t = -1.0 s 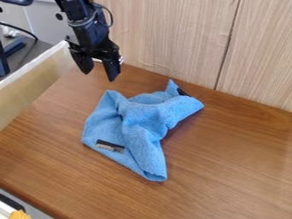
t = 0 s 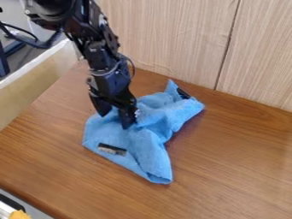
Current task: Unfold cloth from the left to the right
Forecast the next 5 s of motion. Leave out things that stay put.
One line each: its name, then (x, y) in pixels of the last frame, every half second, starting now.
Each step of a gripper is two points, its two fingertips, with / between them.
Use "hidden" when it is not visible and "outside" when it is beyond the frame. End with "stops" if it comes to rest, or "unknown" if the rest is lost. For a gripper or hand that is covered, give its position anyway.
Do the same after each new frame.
blue cloth: (141, 129) (140, 128) (139, 127) (141, 127) (144, 129) (149, 131) (156, 135) (163, 138) (167, 140) stops
black robot gripper: (103, 116)/(126, 128) (115, 121)/(131, 129) (128, 126)/(135, 129) (141, 121)/(145, 122) (155, 109)/(160, 110) (167, 113)/(175, 118) (178, 127)/(190, 139) (189, 142)/(206, 161) (195, 146)/(216, 170) (196, 136)/(218, 162) (196, 125)/(219, 153)

